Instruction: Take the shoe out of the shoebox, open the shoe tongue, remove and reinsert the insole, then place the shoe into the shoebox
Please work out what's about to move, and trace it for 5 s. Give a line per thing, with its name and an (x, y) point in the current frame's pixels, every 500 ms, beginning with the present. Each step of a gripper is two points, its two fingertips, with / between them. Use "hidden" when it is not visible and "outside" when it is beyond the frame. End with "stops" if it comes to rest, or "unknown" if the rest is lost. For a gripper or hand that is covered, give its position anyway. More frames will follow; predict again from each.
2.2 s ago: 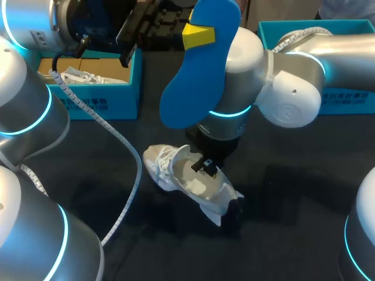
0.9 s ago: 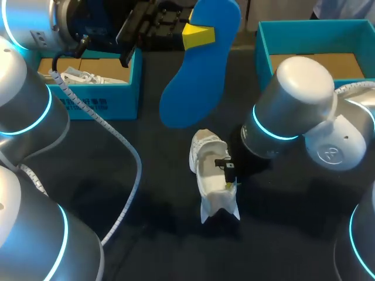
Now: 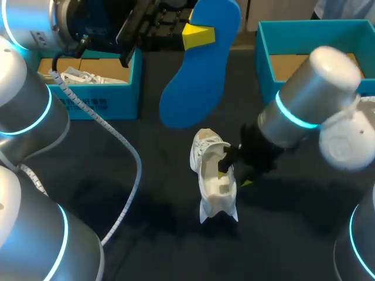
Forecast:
black and blue insole: (202, 63) (202, 63) (202, 63) (201, 62) (199, 55) (199, 46) (200, 36) (204, 47) (211, 59) (217, 75) (205, 89)
robot's left gripper: (215, 30)/(214, 33) (215, 30)/(214, 33) (215, 30)/(214, 33) (215, 30)/(214, 33) (206, 30)/(205, 33) (203, 30)/(202, 33) (202, 29)/(202, 32) (206, 45)/(206, 48) (212, 60)/(212, 62) (220, 81)/(220, 82) (211, 101)/(211, 102)
robot's right gripper: (220, 178)/(238, 183) (227, 166)/(256, 175) (239, 132)/(261, 148) (250, 129)/(268, 147) (255, 108)/(268, 129) (258, 102)/(264, 125) (267, 79)/(270, 105) stops

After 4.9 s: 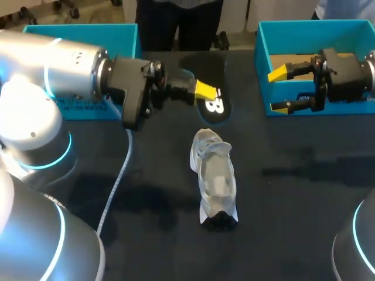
black and blue insole: (208, 86) (194, 101) (195, 104) (197, 103) (200, 102) (202, 109) (206, 114) (211, 115) (213, 112) (215, 110) (217, 108)
robot's left gripper: (214, 97)/(214, 98) (200, 114)/(200, 115) (200, 123)/(200, 124) (203, 118)/(203, 118) (205, 116)/(205, 116) (210, 124)/(209, 124) (213, 130)/(213, 130) (218, 133)/(218, 133) (221, 135)/(220, 135) (222, 131)/(222, 131) (224, 127)/(223, 127)
robot's right gripper: (268, 81)/(270, 106) (267, 81)/(270, 106) (260, 79)/(265, 104) (261, 77)/(266, 103) (252, 77)/(260, 100) (240, 85)/(256, 101) (231, 91)/(252, 102) (227, 91)/(250, 102) (228, 89)/(249, 102) (232, 87)/(249, 105) (229, 87)/(243, 107)

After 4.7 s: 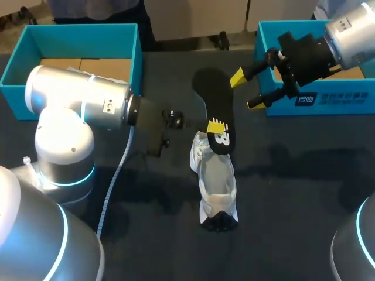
black and blue insole: (216, 109) (218, 107) (218, 106) (220, 107) (221, 107) (222, 108) (222, 108) (223, 108) (226, 109) (230, 114) (230, 119)
robot's left gripper: (223, 130)/(222, 129) (224, 126)/(224, 126) (226, 126)/(226, 126) (227, 125)/(227, 125) (229, 127)/(229, 127) (229, 128)/(229, 128) (230, 129)/(230, 129) (229, 130)/(228, 130) (215, 125)/(210, 127) (188, 105)/(181, 118) (179, 93)/(169, 110)
robot's right gripper: (231, 86)/(247, 105) (227, 85)/(240, 106) (226, 86)/(234, 102) (223, 89)/(230, 105) (222, 91)/(227, 102) (220, 92)/(224, 102) (220, 94)/(223, 100) (220, 96)/(221, 97) (226, 97)/(226, 98) (229, 104)/(230, 105) (229, 108)/(229, 109)

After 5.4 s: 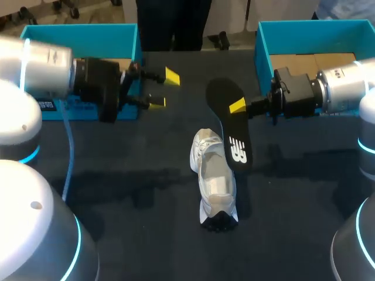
robot's left gripper: (178, 80)/(165, 101) (181, 69)/(162, 89) (197, 57)/(171, 79) (222, 43)/(192, 66) (244, 49)/(208, 63) (252, 58)/(214, 61) (239, 61)/(202, 64) (222, 71)/(185, 81) (216, 79)/(182, 95) (210, 85)/(180, 105) (205, 83)/(184, 107)

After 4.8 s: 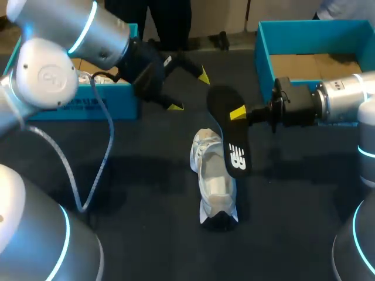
black and blue insole: (231, 129) (231, 129) (231, 129) (231, 129) (231, 129) (231, 129) (231, 129) (232, 129) (232, 129) (226, 133) (210, 146)
robot's left gripper: (207, 83)/(184, 106) (198, 87)/(182, 111) (203, 90)/(194, 116) (214, 94)/(210, 118) (225, 101)/(223, 115) (229, 104)/(228, 113) (229, 105)/(228, 111) (230, 106)/(229, 110) (230, 108)/(230, 109) (226, 112)/(225, 114) (211, 122)/(211, 124)
robot's right gripper: (230, 118)/(230, 119) (230, 118)/(230, 119) (230, 118)/(230, 119) (230, 118)/(230, 119) (230, 118)/(230, 119) (230, 118)/(230, 119) (230, 118)/(230, 119) (230, 118)/(230, 119) (230, 119)/(230, 120) (245, 118)/(245, 126) (259, 123)/(258, 124)

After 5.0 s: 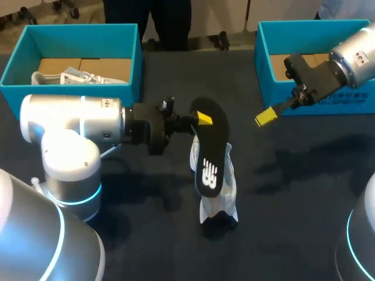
black and blue insole: (210, 146) (205, 150) (199, 155) (192, 161) (188, 167) (190, 174) (199, 182) (204, 187) (207, 190) stops
robot's left gripper: (211, 122)/(211, 124) (202, 121)/(201, 123) (204, 132)/(204, 134) (203, 136)/(202, 138) (198, 148)/(197, 150) (204, 161)/(203, 163) (213, 174)/(212, 176) (216, 178)/(216, 181) (221, 180)/(221, 182) (218, 182)/(218, 184) (217, 183)/(217, 185)
robot's right gripper: (259, 123)/(258, 124) (264, 140)/(262, 125) (264, 168)/(259, 141) (262, 177)/(258, 147) (252, 189)/(251, 158) (256, 193)/(253, 163) (252, 189)/(249, 160) (252, 191)/(248, 162) (250, 192)/(247, 164) (248, 195)/(244, 168) (246, 195)/(243, 167)

